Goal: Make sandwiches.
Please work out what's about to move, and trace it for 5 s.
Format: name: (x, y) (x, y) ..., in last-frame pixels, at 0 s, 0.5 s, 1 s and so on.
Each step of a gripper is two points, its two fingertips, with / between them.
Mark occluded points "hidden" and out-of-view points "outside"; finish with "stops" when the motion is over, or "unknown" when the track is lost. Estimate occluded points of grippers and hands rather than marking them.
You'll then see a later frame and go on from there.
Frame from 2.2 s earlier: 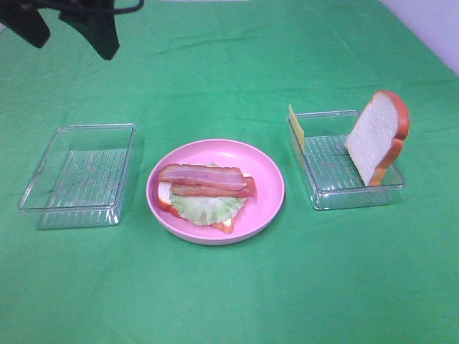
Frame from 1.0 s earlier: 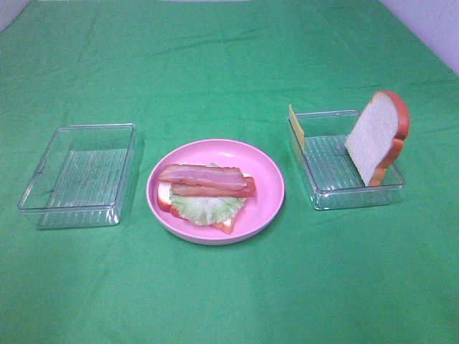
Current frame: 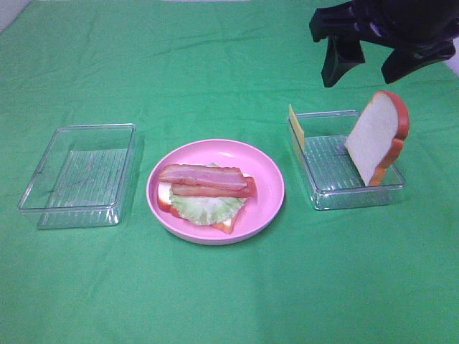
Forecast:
yellow cheese slice: (297, 130) (297, 130) (297, 130) (298, 130) (262, 127) (218, 122) (178, 125) (176, 170) (192, 176) (196, 183) (196, 183)
right gripper: (327, 87)/(387, 82) (294, 100)/(339, 97) (275, 126)/(312, 122) (287, 131)/(305, 129) (257, 122)/(269, 123) (216, 110)/(225, 114) (179, 108)/(185, 114) (178, 154)/(184, 158) (201, 158)/(218, 158) (223, 128)/(263, 128) (297, 81)/(343, 71)

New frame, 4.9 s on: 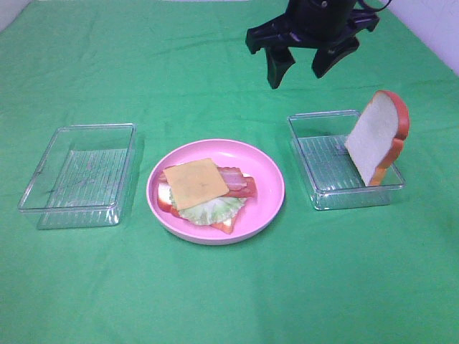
white bread slice: (377, 138) (377, 138) (377, 138) (377, 138) (330, 129) (280, 121) (232, 116) (201, 134) (187, 154) (192, 162) (198, 173)
right gripper: (274, 89)/(318, 77) (361, 58)/(412, 55) (374, 84)/(421, 85) (369, 124)/(410, 129) (327, 118)/(360, 124) (282, 109)/(308, 115) (240, 104)/(258, 111) (214, 124)/(227, 137) (200, 144)/(214, 156) (199, 150)/(220, 166) (218, 155)/(258, 180)

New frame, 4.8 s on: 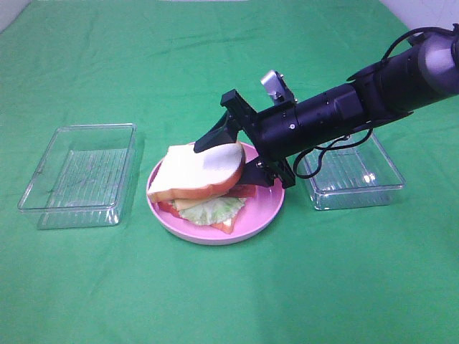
right gripper: (194, 150)/(231, 182) (254, 163)/(298, 177) (314, 177)/(366, 173) outside outside outside outside outside outside outside outside

